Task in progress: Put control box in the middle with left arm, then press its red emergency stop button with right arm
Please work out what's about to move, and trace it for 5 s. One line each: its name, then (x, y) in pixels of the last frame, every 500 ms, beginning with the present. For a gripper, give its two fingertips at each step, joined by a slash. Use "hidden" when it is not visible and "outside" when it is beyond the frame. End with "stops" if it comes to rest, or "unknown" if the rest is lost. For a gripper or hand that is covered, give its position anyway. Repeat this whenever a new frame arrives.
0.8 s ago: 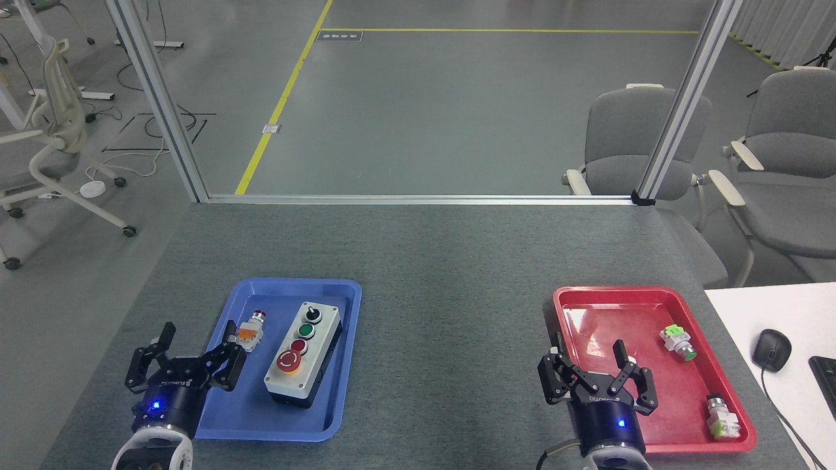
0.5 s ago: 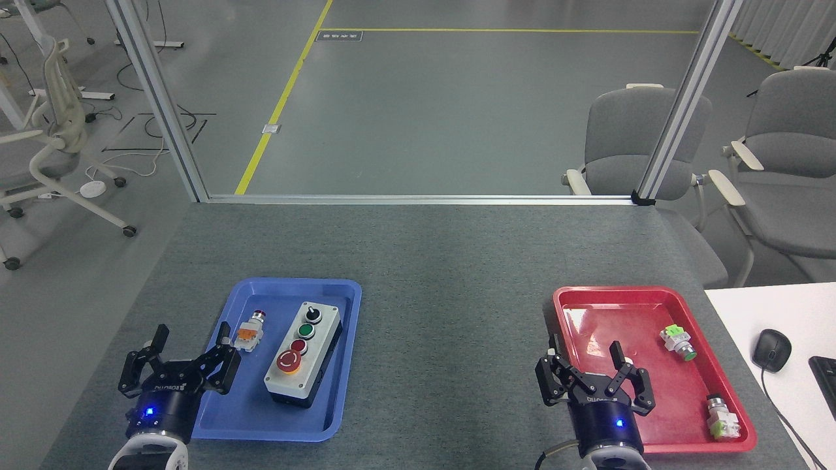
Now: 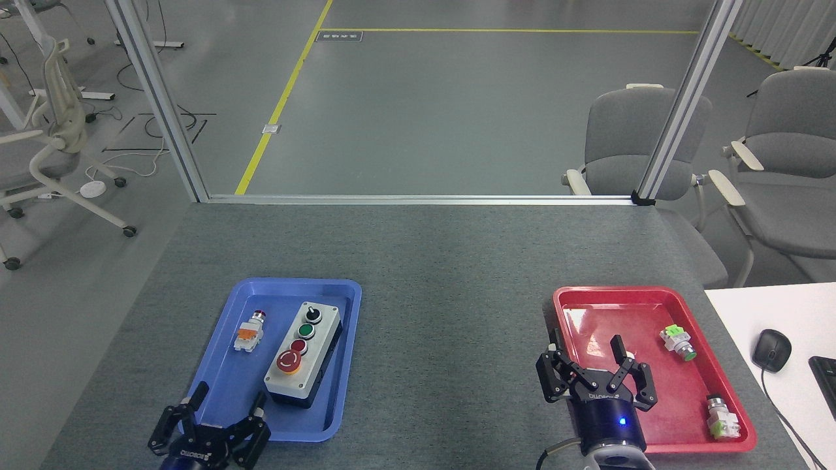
grey control box with buttons: (304, 352) (304, 352) (304, 352) (304, 352) (300, 332) (320, 313) (419, 318) (458, 356) (455, 362) stops
robot's left gripper: (209, 385)/(261, 392) (245, 376)/(294, 385) (259, 377)/(307, 387) (269, 369)/(316, 377) (298, 362)/(298, 362) (300, 318)/(300, 318) (429, 330)/(429, 330) (451, 368)/(451, 368) (424, 359)/(467, 382) (406, 352)/(452, 377) (270, 355)/(320, 372)
robot's right gripper: (610, 338)/(554, 333) (604, 333)/(549, 328) (599, 334)/(544, 329) (586, 334)/(532, 330) (584, 333)/(530, 330) (585, 336)/(531, 334) (584, 336)/(530, 333) (583, 339)/(529, 336) (577, 339)/(523, 337) (571, 337)/(525, 335) (521, 334)/(521, 334)

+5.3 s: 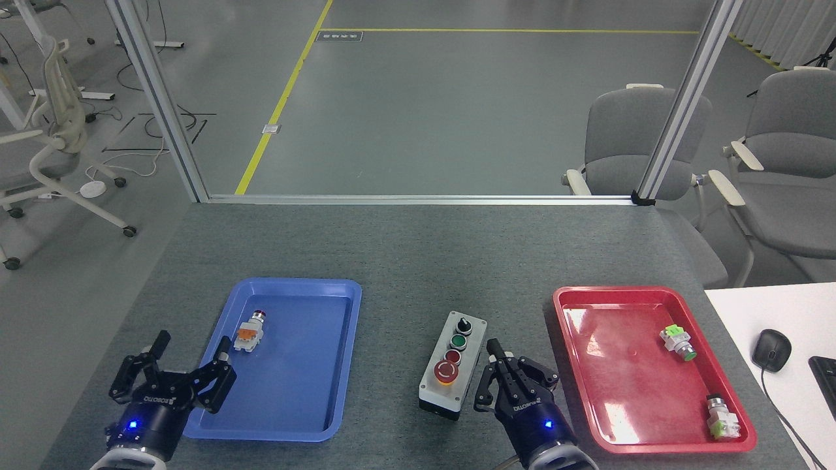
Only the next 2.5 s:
robot's left gripper: (165, 331)/(220, 335) (144, 319)/(199, 313) (147, 316)/(201, 305) (160, 319)/(214, 307) (197, 341)/(246, 327) (199, 342)/(247, 328)
robot's right gripper: (488, 344)/(488, 344) (451, 355)/(451, 355) (445, 367)/(445, 367) (465, 338)/(446, 344) (581, 345)/(528, 349) (645, 355)/(588, 351)

